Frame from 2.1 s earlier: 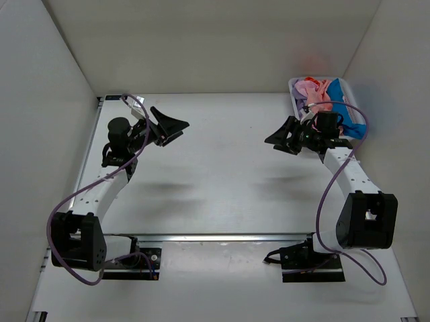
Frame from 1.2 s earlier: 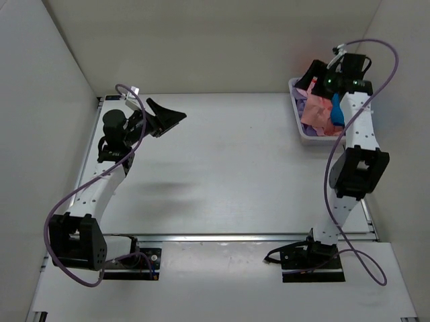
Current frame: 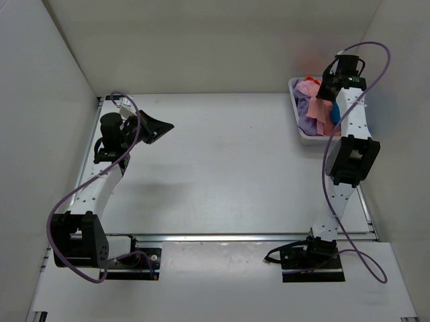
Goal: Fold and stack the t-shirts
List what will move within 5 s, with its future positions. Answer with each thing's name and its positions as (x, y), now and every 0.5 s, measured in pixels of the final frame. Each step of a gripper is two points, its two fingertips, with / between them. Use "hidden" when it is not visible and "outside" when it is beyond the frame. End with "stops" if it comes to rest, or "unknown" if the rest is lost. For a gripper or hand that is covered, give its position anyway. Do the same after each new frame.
salmon t-shirt: (325, 112) (330, 103) (334, 86) (336, 92) (337, 102) (338, 102) (339, 101) (339, 98) (337, 100) stops
pink t-shirt: (310, 92) (318, 92) (318, 87) (316, 93) (314, 105) (314, 105) (314, 104) (315, 103) (313, 107) stops
robot's left gripper: (173, 126)/(173, 125) (175, 124)/(176, 124) (180, 126)/(182, 125) (179, 129)/(181, 127) (175, 129)/(176, 127) stops
robot's right gripper: (318, 96)/(322, 97) (334, 68)/(336, 69) (345, 30)/(348, 30) (357, 30)/(359, 30) (330, 62)/(344, 68) (330, 82)/(338, 85) (342, 72)/(344, 73) (354, 59)/(355, 60) (349, 64)/(360, 70) (337, 100)/(348, 105) (330, 112)/(340, 117)

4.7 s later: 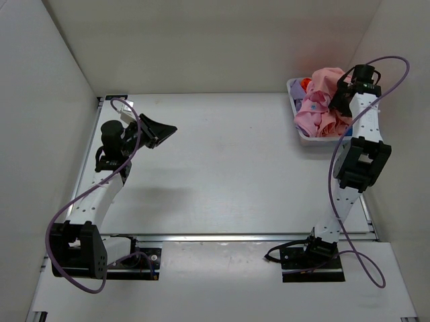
salmon t-shirt: (335, 101) (335, 101) (337, 96) (351, 71) (336, 57) (270, 106) (211, 149) (211, 149) (211, 149) (215, 151) (219, 152)
pink t-shirt: (312, 109) (312, 109) (312, 111) (312, 105) (311, 105) (310, 103) (308, 102) (306, 102) stops
robot's left gripper: (174, 130)/(176, 127) (174, 131)/(175, 129) (174, 131)/(175, 129) (176, 132)/(178, 130) (179, 132)/(180, 130) (166, 123)/(167, 122) (179, 147)/(185, 142) (208, 155)/(218, 156) (221, 155)/(231, 158) (223, 162)/(235, 166) (235, 164)/(235, 164)
robot's right gripper: (333, 110)/(343, 114) (334, 114)/(335, 115) (348, 84)/(350, 85) (383, 24)/(385, 24) (339, 4)/(342, 4) (238, 69)/(241, 68) (227, 124)/(241, 122) (255, 125)/(265, 126) (275, 113)/(285, 117) (271, 123)/(280, 126) (276, 122)/(284, 126)

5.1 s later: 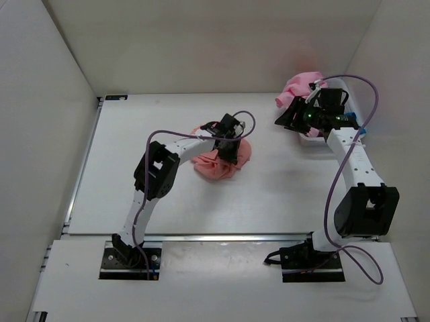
salmon t-shirt: (220, 152) (211, 145) (202, 137) (201, 137) (202, 138) (208, 140) (209, 140) (195, 134) (201, 133) (201, 137) (205, 140)
robot's left gripper: (236, 162)/(236, 162) (213, 93)/(213, 93) (208, 99)/(208, 99) (206, 105)/(206, 105) (205, 109)/(205, 109) (203, 108)/(203, 108) (202, 111)/(202, 111) (190, 104)/(190, 104) stops
robot's right gripper: (276, 122)/(285, 126) (274, 119)/(281, 123) (212, 116)/(216, 115) (208, 116)/(211, 117) (201, 123)/(203, 123) (202, 122)/(203, 122) (233, 109)/(233, 109) (247, 101)/(248, 101) (205, 116)/(211, 116) (195, 119)/(196, 119) (201, 120)/(201, 120)

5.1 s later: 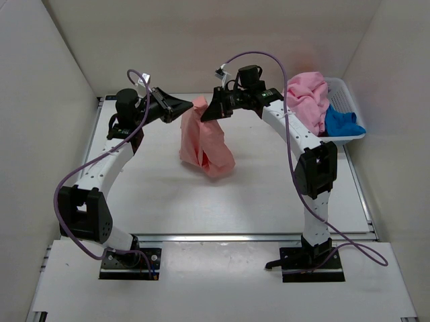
salmon t-shirt: (205, 140) (205, 140) (205, 140) (210, 110) (206, 94) (207, 85) (215, 134) (219, 154) stops
robot's left gripper: (192, 104)/(193, 104) (193, 112)/(195, 106) (197, 111)/(197, 111) (154, 75)/(154, 75) (116, 41)/(116, 41) (131, 51)/(131, 51) (140, 152)/(145, 144) (146, 177)/(152, 168) (143, 171)/(148, 163) (145, 158)/(149, 151) (149, 157)/(149, 157)
robot's right gripper: (201, 120)/(201, 120) (201, 119)/(202, 119) (201, 120)/(202, 120) (250, 83)/(250, 83) (299, 54)/(299, 55) (261, 49)/(261, 50) (254, 128)/(255, 130) (259, 158)/(271, 163) (272, 188)/(285, 192) (272, 204)/(284, 208) (271, 204)/(282, 208)

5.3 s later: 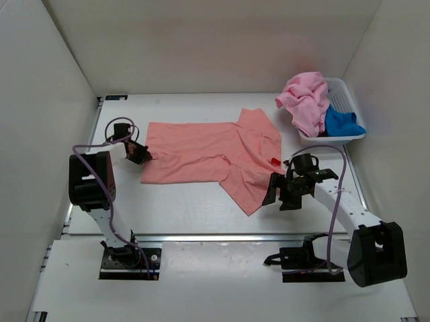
salmon t-shirt: (220, 155) (220, 155) (221, 154) (212, 115) (213, 87) (199, 116) (197, 118) (204, 105) (209, 138) (214, 159) (214, 159)
robot's left gripper: (151, 157)/(151, 157) (157, 151)/(157, 151) (154, 146)/(154, 146) (137, 77)/(137, 77) (100, 39)/(100, 39) (58, 22)/(58, 22) (118, 52)/(118, 52) (105, 54)/(105, 54) (130, 165)/(130, 165) (128, 190)/(128, 190) (126, 181)/(126, 181)
robot's right gripper: (263, 204)/(280, 209) (249, 202)/(266, 208) (243, 204)/(244, 204) (249, 83)/(251, 83) (302, 61)/(304, 62) (322, 50)/(324, 50) (261, 66)/(262, 66) (296, 66)/(297, 66) (260, 187)/(262, 187) (272, 222)/(273, 222) (267, 209)/(269, 209)

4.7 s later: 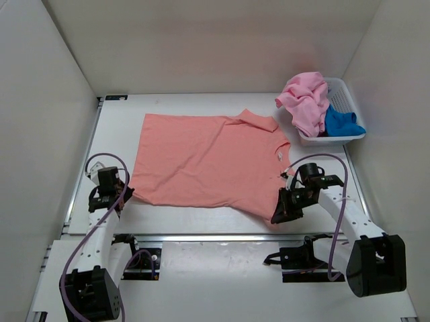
salmon t-shirt: (214, 162) (213, 158) (213, 153) (212, 150) (213, 149) (213, 149) (213, 149) (213, 149) (211, 155) (210, 158) (215, 163)
robot's left gripper: (127, 192)/(127, 192) (126, 175)/(126, 175) (127, 166)/(127, 166) (129, 161)/(129, 161) (134, 155)/(134, 155) (128, 162)/(136, 155) (129, 182)/(141, 174) (135, 176)/(135, 176) (134, 187)/(134, 187) (132, 194)/(132, 194) (132, 194)/(132, 194)
robot's right gripper: (272, 222)/(273, 222) (266, 196)/(268, 196) (269, 173)/(270, 174) (269, 159)/(270, 160) (271, 154)/(273, 155) (277, 144)/(286, 147) (278, 176)/(290, 181) (280, 190)/(285, 191) (280, 196)/(290, 200) (278, 185)/(286, 191) (288, 198)/(290, 199)

